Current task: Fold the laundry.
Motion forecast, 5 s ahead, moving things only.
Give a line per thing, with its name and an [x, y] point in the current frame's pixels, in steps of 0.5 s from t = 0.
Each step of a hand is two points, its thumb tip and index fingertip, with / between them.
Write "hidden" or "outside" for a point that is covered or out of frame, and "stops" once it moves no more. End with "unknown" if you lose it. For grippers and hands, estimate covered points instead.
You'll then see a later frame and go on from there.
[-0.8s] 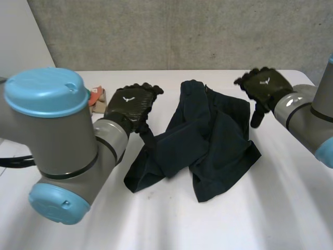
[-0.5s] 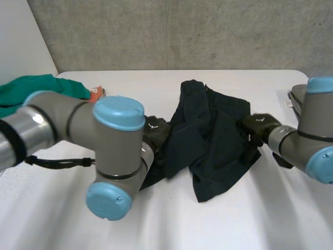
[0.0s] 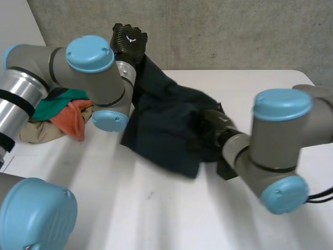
black shorts: [169, 123] [172, 127] [176, 132] [171, 137] [163, 102] [168, 58] [177, 104] [181, 124] [183, 123] [184, 140] [184, 160]
left robot hand: [142, 58]/[145, 44] [147, 94]/[151, 80] [152, 130]/[157, 115] [143, 145]/[150, 129] [125, 136]/[135, 117] [113, 44]/[122, 25] [117, 113]/[128, 85] [128, 158]/[141, 128] [138, 153]/[149, 131] [130, 156]/[144, 136] [118, 164]/[136, 142]
right robot hand: [191, 147]/[194, 120] [207, 146]/[205, 121] [223, 145]/[215, 122] [239, 143]/[228, 121] [250, 141]/[237, 120] [239, 68]/[232, 43] [240, 128]/[230, 105] [240, 156]/[229, 132] [242, 152]/[233, 128] [248, 158]/[237, 135] [252, 160]/[238, 142]

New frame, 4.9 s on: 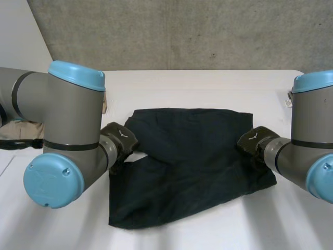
black shorts: [185, 164] [183, 146] [182, 128] [177, 69] [174, 94] [174, 159] [172, 170] [170, 174] [170, 169] [175, 173] [182, 183]
left robot hand: [117, 170]/[136, 148] [120, 137]/[135, 117] [124, 104]/[133, 86] [105, 55]/[112, 36] [93, 119]/[107, 97] [107, 187]/[125, 165] [140, 138]/[150, 122] [131, 137]/[140, 119] [103, 169]/[120, 139] [101, 202]/[121, 170] [110, 234]/[129, 209]
right robot hand: [253, 166]/[238, 148] [249, 137]/[237, 118] [244, 108]/[235, 89] [245, 55]/[237, 36] [248, 105]/[237, 85] [250, 188]/[235, 167] [252, 201]/[236, 180] [251, 206]/[234, 184] [249, 188]/[233, 163] [257, 191]/[242, 165] [271, 216]/[255, 191]

